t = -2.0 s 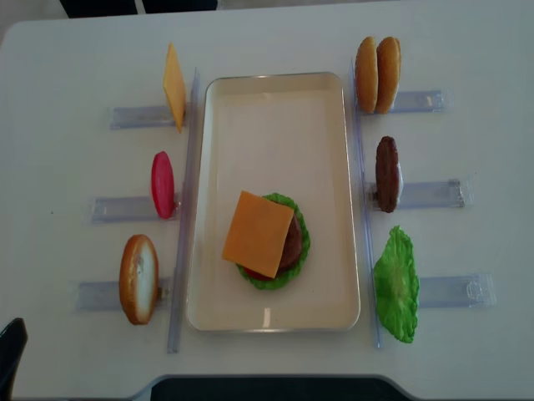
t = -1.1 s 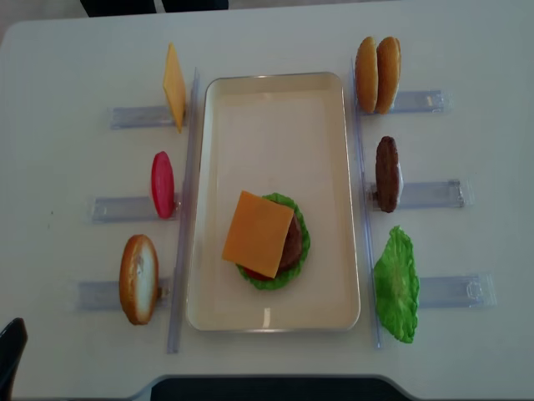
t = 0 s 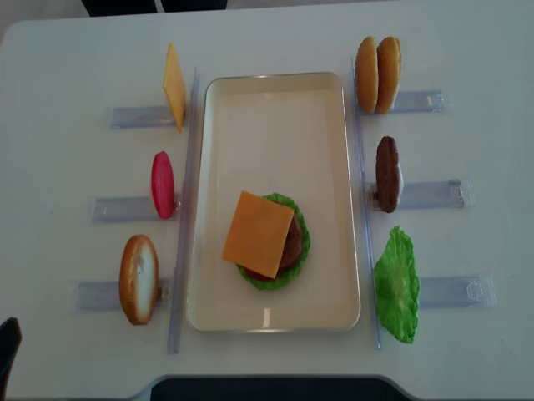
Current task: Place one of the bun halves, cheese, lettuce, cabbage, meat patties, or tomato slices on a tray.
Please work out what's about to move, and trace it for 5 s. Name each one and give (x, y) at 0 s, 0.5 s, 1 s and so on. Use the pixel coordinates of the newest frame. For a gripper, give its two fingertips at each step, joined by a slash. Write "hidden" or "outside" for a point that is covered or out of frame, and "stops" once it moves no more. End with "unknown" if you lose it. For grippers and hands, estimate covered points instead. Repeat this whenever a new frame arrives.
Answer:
right gripper: outside outside outside outside outside (392, 18)/(431, 10) (383, 18)/(424, 15) (373, 20)/(416, 21) (361, 45)/(401, 45) (354, 49)/(393, 48) (358, 56)/(395, 55)

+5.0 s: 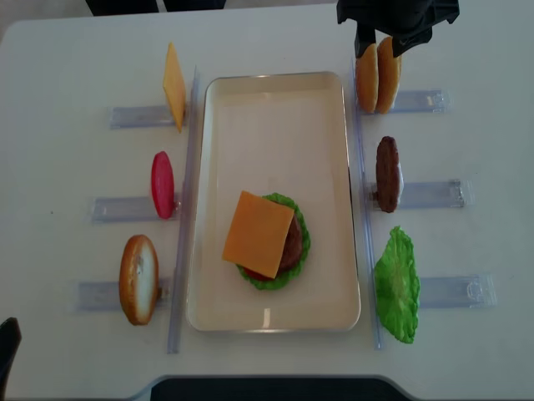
sesame top bun half: (366, 74) (366, 74) (366, 74) (366, 74) (366, 74) (366, 74) (365, 74) (368, 67) (374, 54) (390, 39) (395, 40)
right gripper: (358, 57)/(395, 56) (352, 64)/(388, 64) (350, 63)/(386, 62) (348, 72)/(383, 72) (347, 77)/(381, 76) (352, 78)/(380, 76) (358, 78)/(378, 74) (360, 70)/(382, 67) (366, 55)/(389, 51) (381, 40)/(406, 37) (385, 41)/(411, 39)

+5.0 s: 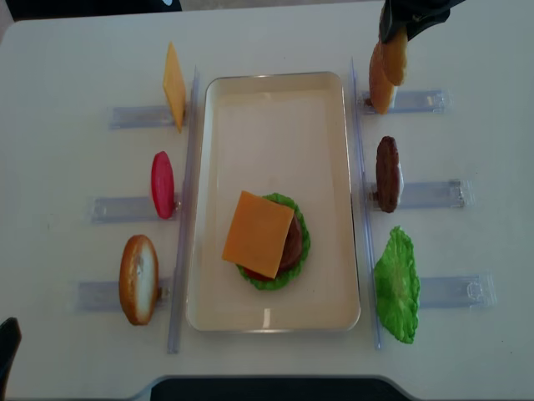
sesame top bun half: (394, 40) (411, 40) (448, 81) (433, 133) (403, 206) (385, 231) (333, 255) (295, 264) (290, 219) (264, 237) (260, 228)
right gripper: (384, 42)/(410, 39) (402, 38)/(430, 37) (440, 80)/(468, 80) (426, 144)/(453, 144) (395, 223)/(422, 225) (377, 251)/(403, 250) (325, 269)/(348, 268) (292, 273)/(310, 272) (292, 224)/(302, 228) (268, 237)/(278, 241) (266, 225)/(275, 230)

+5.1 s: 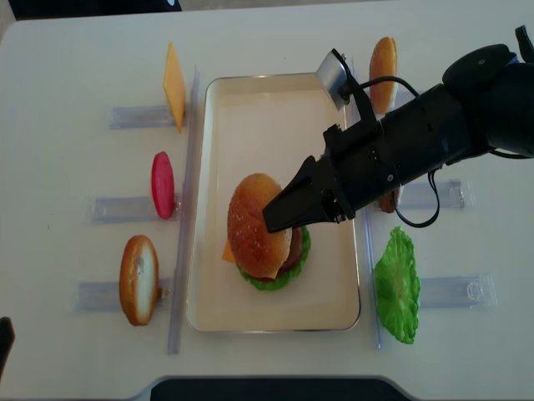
sesame top bun half: (259, 226) (261, 228) (269, 225) (269, 227) (268, 226) (267, 226) (261, 233) (255, 240) (259, 236) (263, 232) (263, 233)
right gripper: (265, 222)/(275, 227) (268, 226)/(277, 231) (275, 221)/(283, 226) (275, 222)/(283, 227) (274, 221)/(282, 226) (273, 221)/(281, 226) (268, 228)/(276, 232) (262, 235)/(271, 239) (265, 230)/(274, 235) (270, 226)/(278, 231) (270, 227)/(278, 232)

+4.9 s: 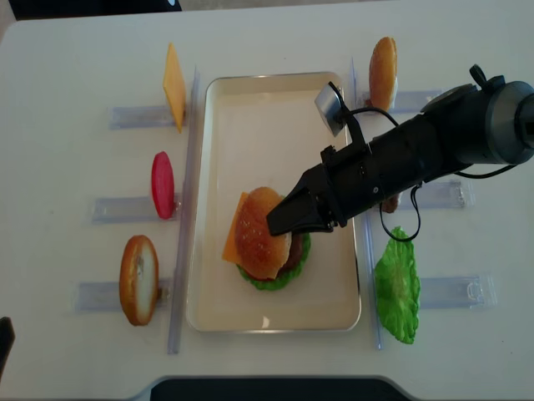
right gripper: (270, 226)/(278, 231) (270, 230)/(279, 235) (271, 231)/(279, 236) (271, 230)/(280, 235) (270, 227)/(281, 236) (272, 221)/(286, 231) (276, 221)/(291, 231) (281, 213)/(298, 222) (320, 191)/(339, 198) (369, 175)/(390, 180) outside

